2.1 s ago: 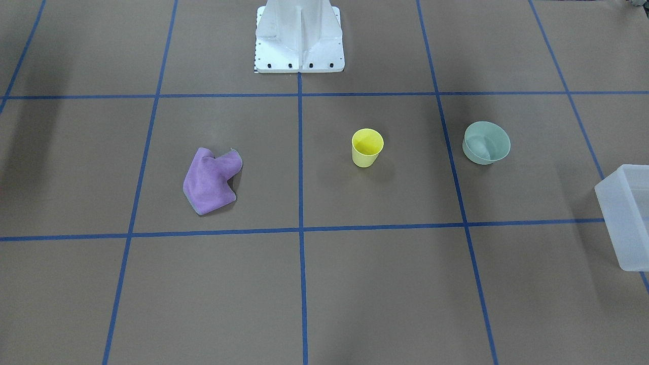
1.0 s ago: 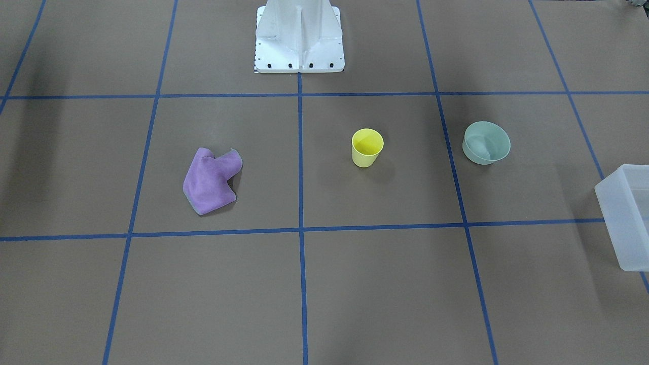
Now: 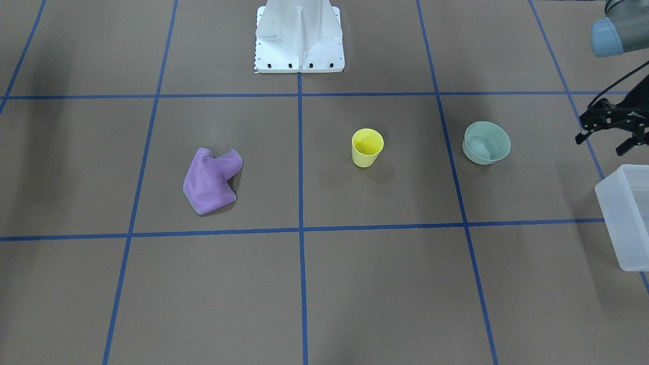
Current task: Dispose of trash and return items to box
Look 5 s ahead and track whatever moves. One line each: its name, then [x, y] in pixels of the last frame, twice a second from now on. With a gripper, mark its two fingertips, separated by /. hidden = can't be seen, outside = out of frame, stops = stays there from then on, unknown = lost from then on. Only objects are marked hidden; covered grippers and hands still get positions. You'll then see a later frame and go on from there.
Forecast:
pale green bowl: [486, 143] [485, 143] [485, 143] [503, 144] [539, 145] [575, 147] [640, 175] hidden hidden [647, 217] [646, 216]
right gripper: [578, 142]/[619, 153] [546, 143]/[575, 150] [515, 144]/[531, 147] [518, 144]/[527, 146] [556, 145]/[562, 147] [593, 145]/[596, 147] outside outside outside outside outside

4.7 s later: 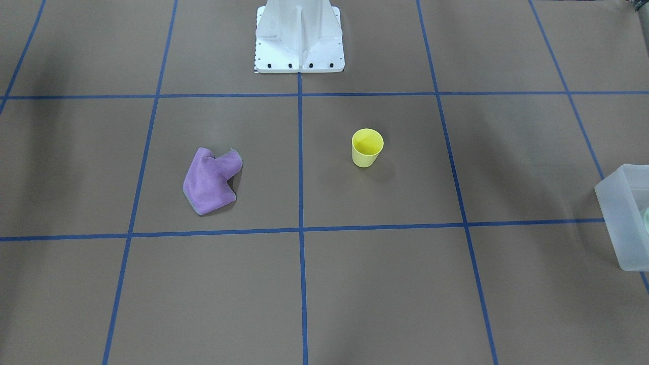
yellow cup: [367, 147] [367, 147] [367, 147] [367, 147] [367, 147] [367, 148] [407, 154] [460, 161] [513, 168] hidden hidden
right gripper: outside outside [584, 144]/[627, 154] [501, 143]/[540, 153] [395, 142]/[431, 152] [369, 144]/[396, 151] [409, 151]/[428, 156] [466, 160]/[478, 163] [523, 168]/[529, 170] outside outside

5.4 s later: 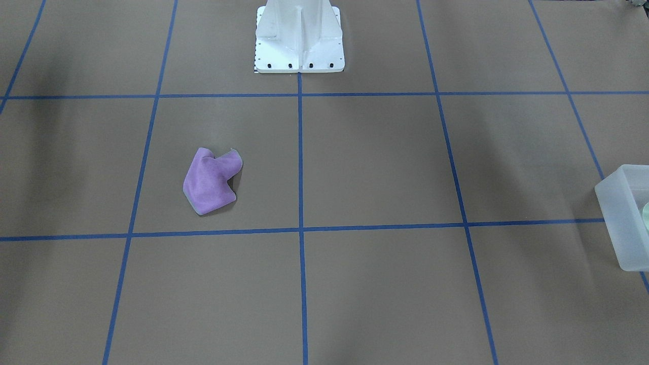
left gripper: outside outside outside outside outside outside outside [176, 137]/[220, 139] [181, 149]/[220, 151] [186, 161]/[219, 163] [193, 167]/[213, 168]

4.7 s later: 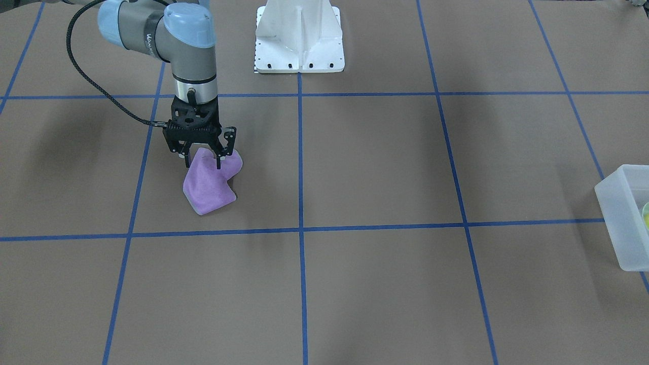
purple cloth: [211, 180] [211, 180] [193, 182] [164, 184] [147, 186] hidden hidden hidden hidden hidden hidden
left gripper: [188, 166]/[219, 167] [197, 168]/[209, 168] [178, 169]/[182, 169] [140, 169]/[145, 169] [118, 169]/[123, 169] outside outside outside outside outside outside

